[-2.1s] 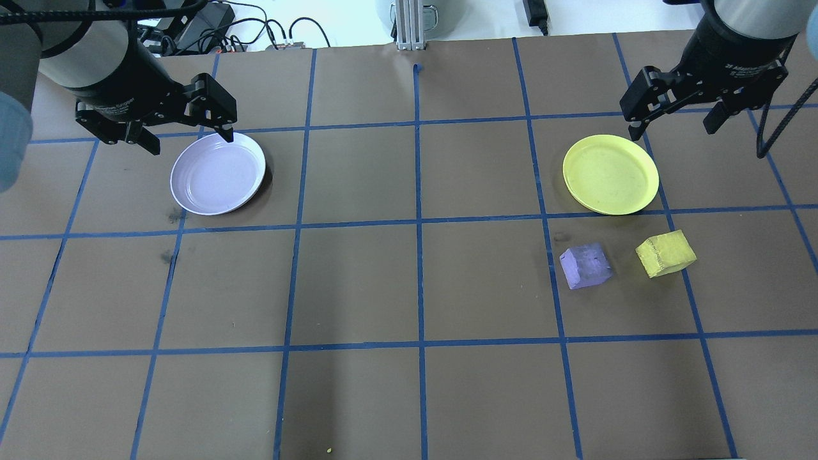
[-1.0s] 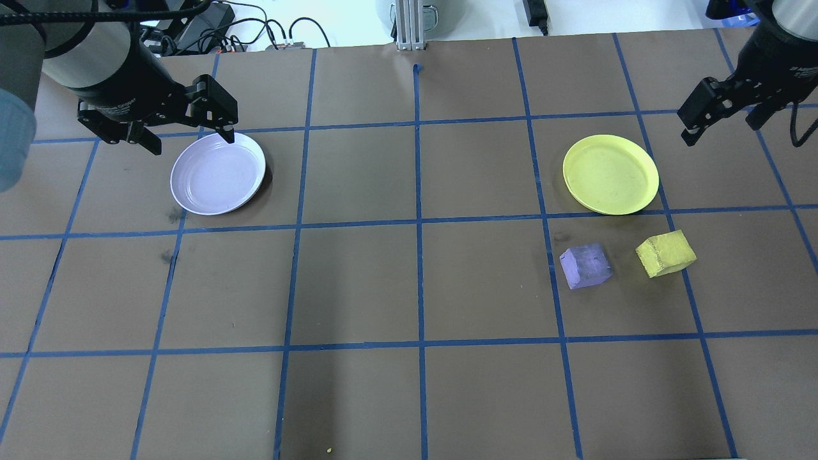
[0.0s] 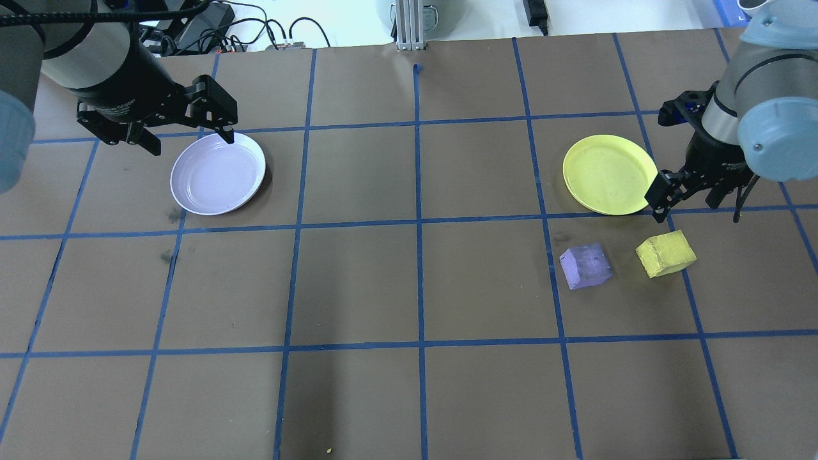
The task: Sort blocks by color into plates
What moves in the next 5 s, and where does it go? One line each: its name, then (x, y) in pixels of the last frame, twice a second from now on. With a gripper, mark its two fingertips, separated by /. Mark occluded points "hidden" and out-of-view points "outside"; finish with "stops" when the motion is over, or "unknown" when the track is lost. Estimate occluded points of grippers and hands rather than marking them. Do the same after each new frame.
yellow foam block: (666, 253) (666, 253) (666, 253) (665, 254) (663, 255) (678, 235) (690, 189) (662, 174) (637, 164) (618, 168) (615, 167)
robot's right gripper: (659, 219)/(710, 207) (657, 239)/(705, 228) (649, 251)/(697, 243) (652, 258)/(684, 253) (666, 259)/(666, 259) (684, 238)/(684, 238) (695, 190)/(695, 190) (667, 176)/(667, 176) (627, 165)/(655, 161) (610, 170)/(655, 162) (617, 169)/(665, 160)

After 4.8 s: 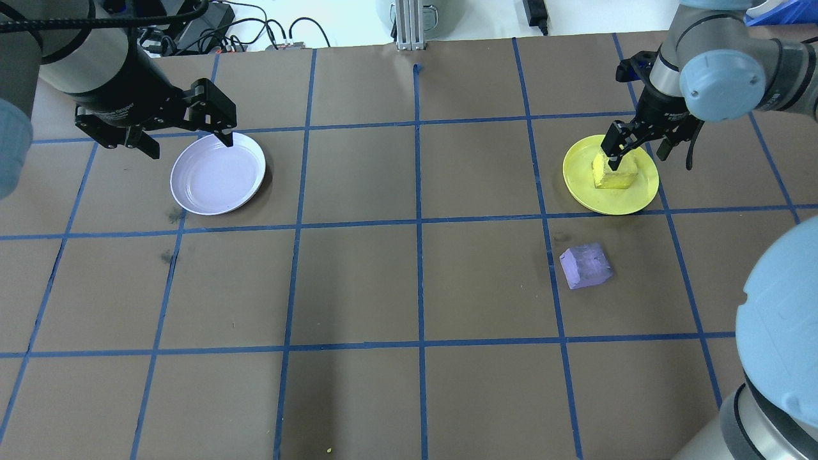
purple foam block: (585, 266) (585, 266) (585, 266) (585, 266) (585, 266) (587, 257) (581, 235) (559, 222) (456, 204) (407, 215) (326, 244)
robot's left gripper: (160, 153)/(228, 142) (160, 153)/(228, 142) (161, 153)/(229, 142) (162, 153)/(229, 143) (161, 153)/(229, 142) (161, 153)/(229, 142) (160, 153)/(228, 142) (157, 151)/(225, 140) (132, 145)/(201, 135) (112, 147)/(181, 137) (82, 147)/(152, 138)
robot's right gripper: (614, 168)/(660, 159) (611, 184)/(662, 177) (580, 231)/(631, 227) (570, 257)/(619, 253) (585, 279)/(585, 279) (587, 272)/(587, 272) (582, 247)/(582, 247) (534, 223)/(534, 223) (450, 215)/(450, 215) (380, 235)/(380, 235) (311, 262)/(311, 262)

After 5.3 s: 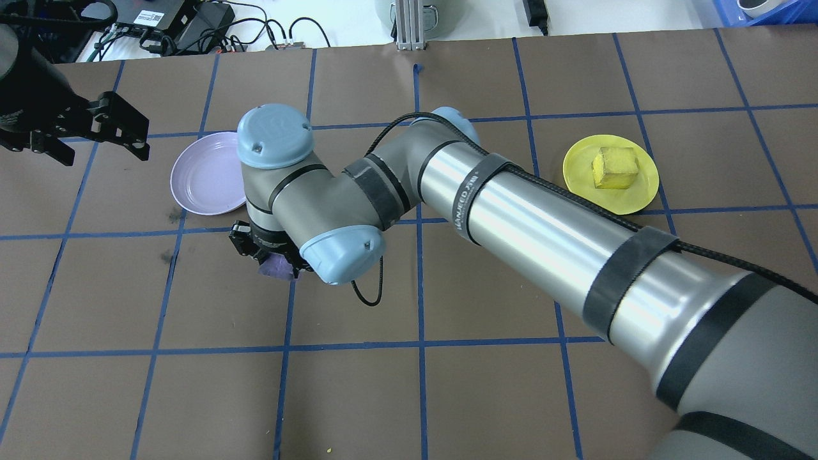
purple foam block: (279, 261) (252, 275) stops
robot's left gripper: (72, 160)/(143, 156) (48, 172)/(123, 171) (17, 177)/(94, 171) (8, 182)/(84, 175) (40, 187)/(111, 176) (109, 197)/(166, 173) (140, 205)/(192, 180) (161, 229)/(205, 202) (188, 244)/(237, 219) (204, 240)/(252, 219) (213, 255)/(260, 235)
robot's right gripper: (277, 270)/(277, 270) (225, 272)/(274, 288) (221, 272)/(270, 288) (232, 250)/(284, 265) (303, 210)/(359, 217) (409, 162)/(466, 158) (523, 114)/(584, 104) (591, 121)/(657, 112) (595, 169)/(661, 162) stops

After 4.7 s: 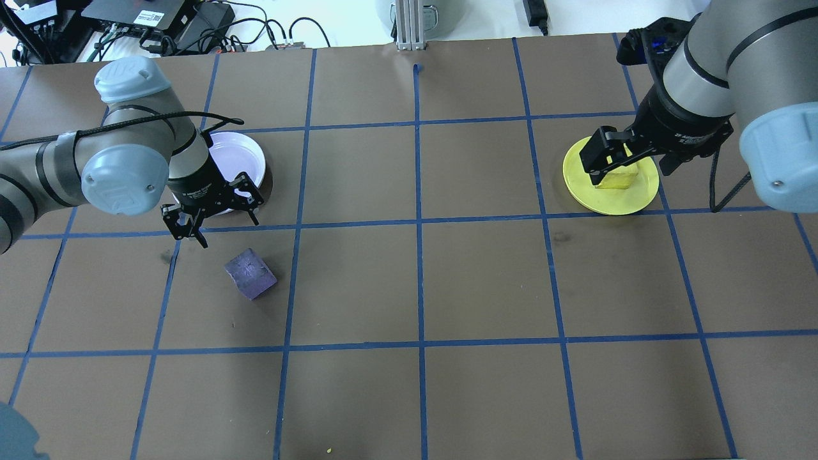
purple foam block: (251, 273) (251, 273) (251, 273) (250, 273) (235, 258) (208, 218) (192, 176) (201, 165) (205, 154) (216, 152) (217, 152)
robot's left gripper: (208, 247)/(256, 227) (215, 259)/(261, 239) (228, 274)/(262, 259) (245, 269)/(245, 269) (236, 263)/(236, 263) (193, 198)/(193, 198) (191, 154)/(191, 154) (194, 156)/(208, 157) (180, 137)/(222, 143) (178, 127)/(220, 134) (168, 109)/(217, 116)

